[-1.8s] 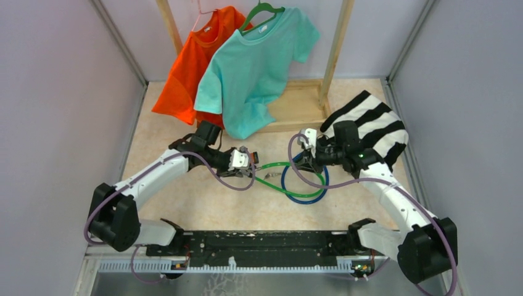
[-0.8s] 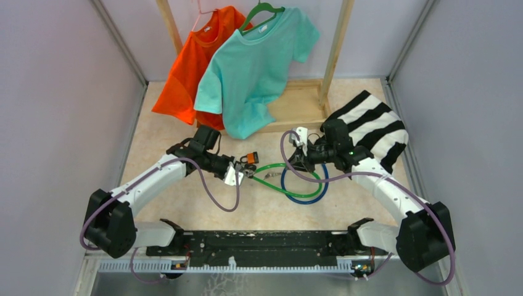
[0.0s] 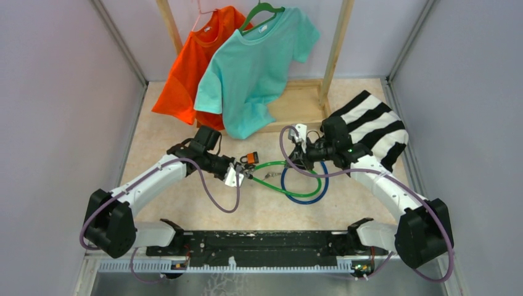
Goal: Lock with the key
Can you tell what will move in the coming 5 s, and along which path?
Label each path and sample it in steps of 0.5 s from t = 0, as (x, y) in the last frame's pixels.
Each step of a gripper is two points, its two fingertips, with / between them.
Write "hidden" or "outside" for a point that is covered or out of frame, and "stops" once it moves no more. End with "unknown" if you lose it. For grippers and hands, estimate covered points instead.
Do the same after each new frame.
green cable lock: (286, 178) (285, 178) (284, 178) (284, 177) (286, 177) (289, 175) (290, 174) (290, 173) (286, 173) (276, 172) (259, 171)
robot's left gripper: (245, 171)/(243, 176) (245, 172)/(243, 177) (245, 173)/(243, 177) (247, 170)/(244, 177) (258, 152)/(253, 172) (253, 146)/(253, 166) (252, 152)/(257, 169) (259, 156)/(265, 165) (266, 157)/(268, 160) (260, 146)/(261, 150) (252, 152)/(253, 157)
robot's right gripper: (284, 164)/(284, 163) (280, 165)/(280, 164) (276, 166)/(276, 164) (277, 162)/(277, 160) (281, 164)/(282, 163) (289, 157)/(290, 155) (292, 154)/(293, 153) (292, 154)/(293, 153) (292, 155)/(293, 154) (285, 159)/(285, 158) (273, 165)/(273, 163)

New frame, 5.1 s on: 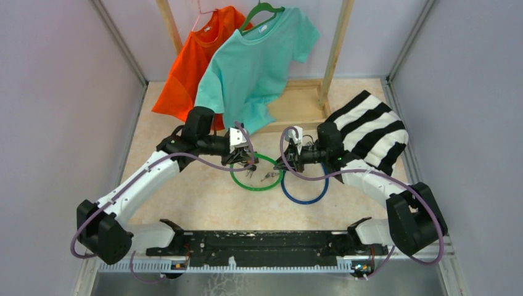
robot's left gripper: (253, 153)/(253, 159) (260, 159)/(260, 164) (261, 158)/(261, 164) (260, 161)/(260, 173) (252, 159)/(253, 175) (252, 159)/(253, 164) stops
robot's right gripper: (273, 165)/(273, 164) (272, 172)/(272, 168) (267, 169)/(267, 168) (267, 167)/(267, 165) (269, 166)/(269, 164) (269, 166)/(269, 165) (270, 171)/(270, 161) (270, 152)/(272, 140) (263, 150)/(264, 142) (260, 151)/(260, 148) (259, 150)/(259, 149)

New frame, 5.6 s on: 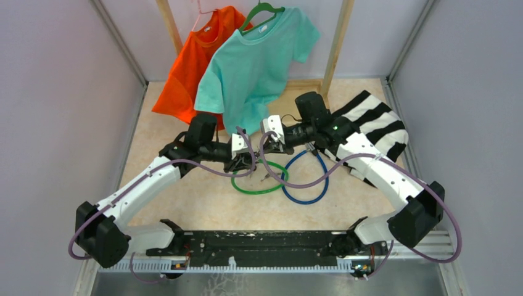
green cable lock: (259, 175) (259, 175) (260, 176) (260, 176) (260, 176) (260, 176) (260, 176) (260, 176) (260, 176) (260, 176) (234, 168)
silver keys on a ring: (261, 153) (261, 154) (261, 154) (261, 155) (261, 154) (261, 154) (261, 153) (261, 153) (270, 145) (284, 133) (286, 138)
robot's left gripper: (256, 161)/(256, 167) (256, 162)/(256, 167) (257, 162)/(256, 168) (257, 162)/(256, 168) (257, 163)/(256, 168) (257, 162)/(256, 168) (257, 162)/(257, 168) (256, 162)/(256, 168) (256, 163)/(256, 168) (255, 163)/(255, 168) (230, 148)/(231, 153)
robot's right gripper: (260, 151)/(260, 151) (263, 154)/(262, 150) (263, 158)/(261, 151) (261, 157)/(260, 151) (260, 154)/(260, 154) (261, 153)/(261, 152) (262, 151)/(262, 151) (263, 150)/(263, 150) (268, 142)/(268, 142) (285, 131)/(285, 131) (291, 138)/(291, 138)

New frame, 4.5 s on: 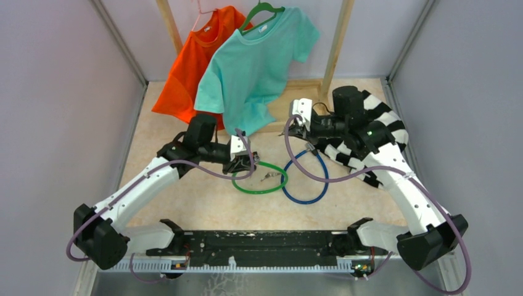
green cable lock: (260, 176) (234, 168) (209, 160) (195, 157) (201, 162) (208, 167) stops
silver keys on a ring: (284, 133) (286, 138) (288, 143) (288, 148) (284, 152) (280, 156) (253, 175) (222, 192) (213, 199) stops
robot's left gripper: (255, 163)/(255, 168) (231, 149)/(232, 154) (190, 140)/(193, 143) (180, 138)/(183, 138) (183, 147)/(186, 146) (182, 154)/(188, 153) (162, 138)/(179, 140) (146, 124)/(166, 124) (144, 123)/(165, 124) (147, 130)/(168, 132) (157, 137)/(177, 144)
robot's right gripper: (285, 131)/(285, 131) (291, 138)/(291, 137) (291, 142)/(291, 141) (291, 143)/(291, 142) (287, 145)/(287, 145) (284, 150)/(284, 149) (254, 175)/(254, 174) (220, 192)/(220, 191) (214, 200)/(214, 195) (230, 189)/(232, 170) (281, 137)/(299, 119)

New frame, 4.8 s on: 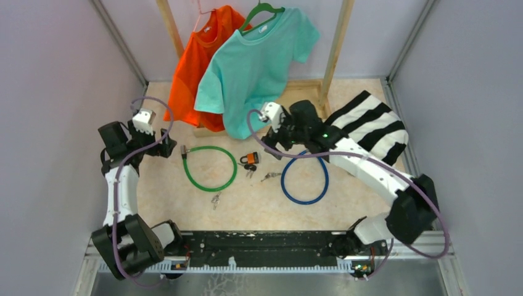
robot's left gripper: (154, 135)/(175, 141) (153, 131)/(175, 138) (155, 123)/(178, 132) stops
robot's right gripper: (265, 149)/(276, 129) (301, 130)/(325, 117) (327, 122)/(355, 114) stops

